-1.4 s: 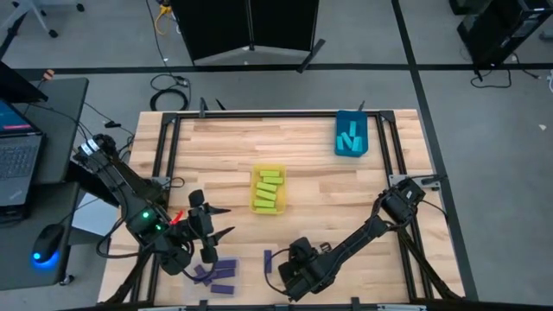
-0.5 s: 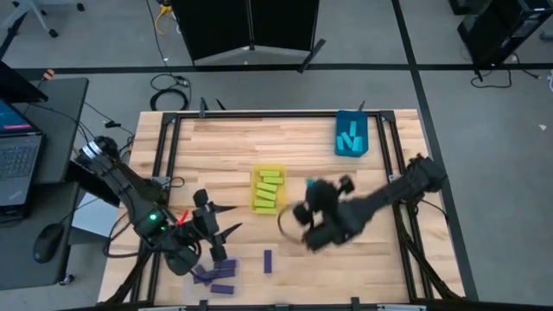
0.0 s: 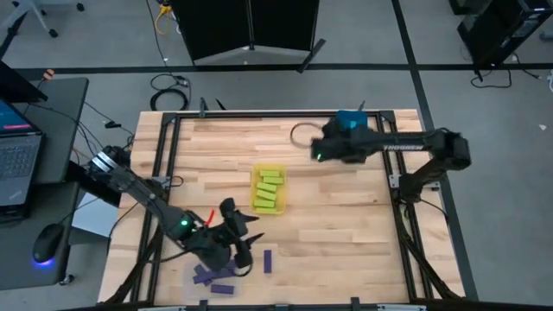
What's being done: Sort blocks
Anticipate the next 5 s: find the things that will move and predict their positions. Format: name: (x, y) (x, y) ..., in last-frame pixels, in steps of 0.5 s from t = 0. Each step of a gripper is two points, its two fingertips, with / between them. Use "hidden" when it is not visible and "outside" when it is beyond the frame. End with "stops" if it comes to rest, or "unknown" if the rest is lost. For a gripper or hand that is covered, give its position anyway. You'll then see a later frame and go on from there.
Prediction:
robot's left gripper: (258, 217)/(263, 232) (263, 217)/(270, 228) (262, 230)/(271, 239) (265, 240)/(275, 251) (261, 250)/(280, 261) (262, 254)/(279, 261) (262, 252)/(273, 256) (263, 248)/(268, 250) (268, 233)/(273, 236) (259, 247)/(262, 253) (224, 276)/(227, 283)
robot's right gripper: (333, 138)/(339, 135) (349, 124)/(356, 123) (341, 120)/(359, 116) (336, 121)/(352, 115) (327, 120)/(342, 113) (325, 119)/(339, 111) (324, 118)/(338, 110) (324, 118)/(337, 110) (325, 118)/(338, 111) (322, 124)/(334, 116) (317, 131)/(329, 122)

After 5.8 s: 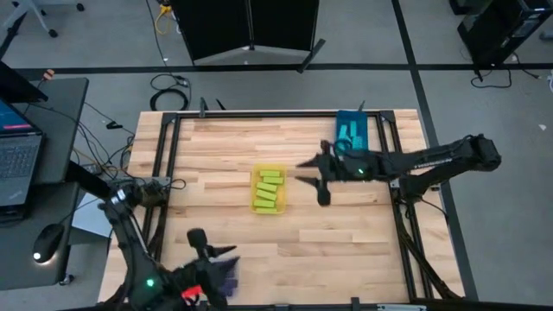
robot's left gripper: (235, 246)/(239, 257) (230, 219)/(230, 219) (250, 204)/(250, 204) (224, 185)/(224, 185) (216, 182)/(216, 182) (219, 173)/(219, 173) (218, 166)/(218, 166) stops
robot's right gripper: (295, 175)/(297, 163) (305, 189)/(305, 189) (337, 183)/(337, 183) (344, 185)/(344, 185) stops

